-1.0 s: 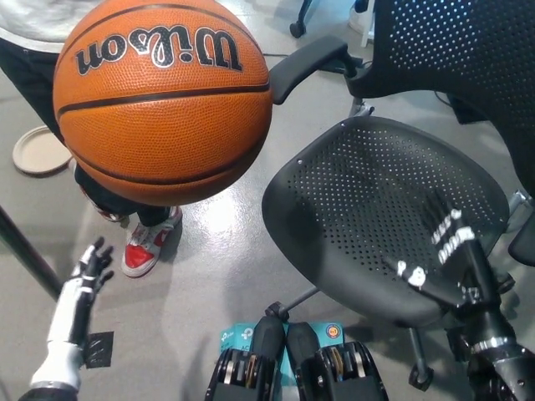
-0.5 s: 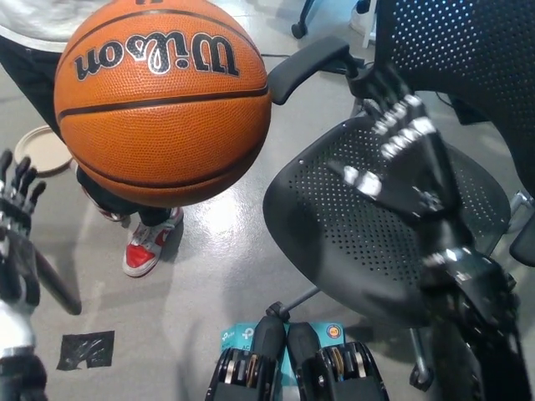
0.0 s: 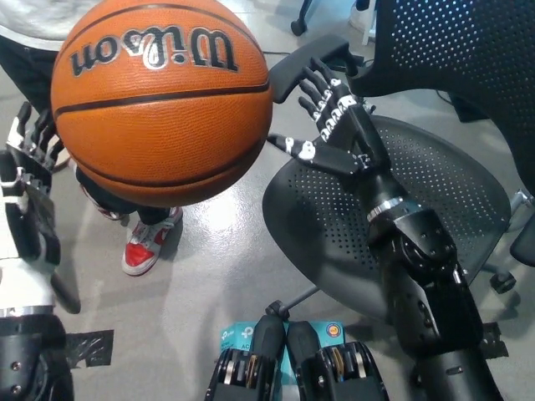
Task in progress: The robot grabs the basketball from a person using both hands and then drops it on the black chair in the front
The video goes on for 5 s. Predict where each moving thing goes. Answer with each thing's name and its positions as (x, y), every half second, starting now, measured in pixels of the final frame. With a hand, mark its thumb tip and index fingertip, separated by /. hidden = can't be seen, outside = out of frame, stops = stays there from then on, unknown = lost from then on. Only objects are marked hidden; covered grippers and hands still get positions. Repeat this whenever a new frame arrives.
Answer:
orange basketball: (162, 97) (149, 92) (161, 136) (165, 169) (171, 170) (173, 170) (166, 169) (174, 165) (182, 128) (244, 46) (350, 33)
left robot hand: (5, 154)/(26, 104) (13, 132)/(33, 89) (20, 132)/(43, 89) (19, 134)/(46, 86) (24, 134)/(53, 86) (16, 134)/(52, 86) (12, 135)/(45, 86) (45, 143)/(65, 105) (61, 111)/(73, 79) outside (314, 0)/(298, 0)
right robot hand: (269, 138)/(315, 59) (267, 118)/(308, 35) (295, 108)/(335, 30) (305, 116)/(336, 48) (292, 149)/(306, 89) (297, 204)/(327, 87) (278, 184)/(302, 94) (268, 149)/(289, 81) (275, 85)/(301, 31) outside (497, 0)/(525, 0)
human hand: outside outside outside outside outside outside outside outside outside (186, 124)/(160, 168) (119, 99)/(123, 138)

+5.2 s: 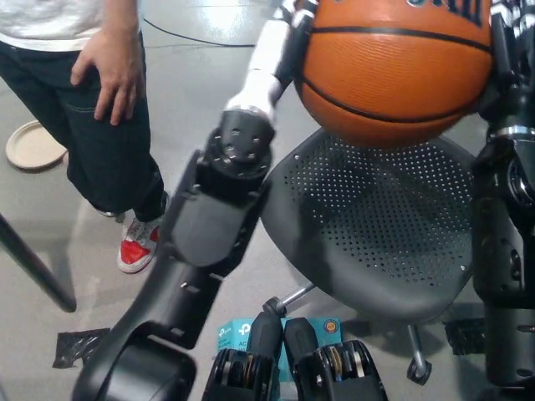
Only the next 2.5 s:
orange basketball: (395, 50) (403, 100) (390, 170) (401, 159) (419, 142) (429, 157)
left robot hand: (314, 0)/(298, 0) (345, 30)/(328, 52) (365, 34)/(340, 50) (360, 21)/(331, 34) (326, 55)/(306, 58) (238, 157)/(232, 145)
right robot hand: (497, 0)/(525, 0) (488, 41)/(509, 51) (502, 33)/(519, 43) outside (510, 40)/(530, 32) (430, 173)/(471, 132)
human hand: (74, 83)/(98, 118) (89, 87)/(114, 118) (92, 85)/(116, 116) (96, 84)/(119, 114) stops

